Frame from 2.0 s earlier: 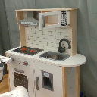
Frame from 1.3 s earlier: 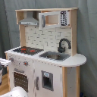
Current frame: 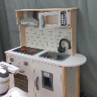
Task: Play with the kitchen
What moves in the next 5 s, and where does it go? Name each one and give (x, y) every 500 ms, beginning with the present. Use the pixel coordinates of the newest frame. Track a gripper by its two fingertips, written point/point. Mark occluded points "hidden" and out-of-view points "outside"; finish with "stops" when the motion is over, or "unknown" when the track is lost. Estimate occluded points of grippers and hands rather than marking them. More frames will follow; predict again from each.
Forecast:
gripper: (11, 63)/(18, 66) (15, 64)/(22, 67) (17, 64)/(24, 67) (20, 63)/(27, 67) (21, 62)/(28, 67) (23, 61)/(29, 66) (23, 61)/(29, 66) (26, 63)/(26, 63) stops

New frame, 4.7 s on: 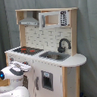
gripper: (26, 64)/(26, 64) (26, 64)/(26, 64) (26, 64)/(26, 64) (22, 63)/(29, 64) (20, 63)/(27, 64) (20, 60)/(27, 63) (18, 57)/(25, 61) (17, 54)/(24, 58) (17, 51)/(23, 56) (18, 44)/(25, 50) (20, 37)/(26, 44)

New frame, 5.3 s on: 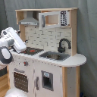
gripper: (21, 32)/(27, 40) (24, 28)/(30, 37) (29, 24)/(34, 35) (35, 21)/(39, 32) (40, 21)/(44, 32) (45, 21)/(48, 33) (47, 27)/(47, 28) (48, 28)/(48, 28) (48, 28)/(48, 28) (47, 27)/(47, 27) (45, 25)/(45, 25)

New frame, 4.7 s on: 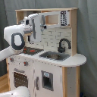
white toy microwave door: (54, 20) (54, 19) (53, 19) (53, 19) (53, 18) (53, 18) (54, 18) (55, 18) stops
gripper: (47, 27)/(47, 27) (45, 25)/(45, 25) (43, 23)/(43, 23) (41, 21)/(41, 21) (42, 19)/(42, 19) (44, 18)/(44, 18) (43, 20)/(43, 20) (44, 19)/(44, 19) (43, 18)/(43, 18) (42, 20)/(42, 20) (42, 16)/(43, 25)

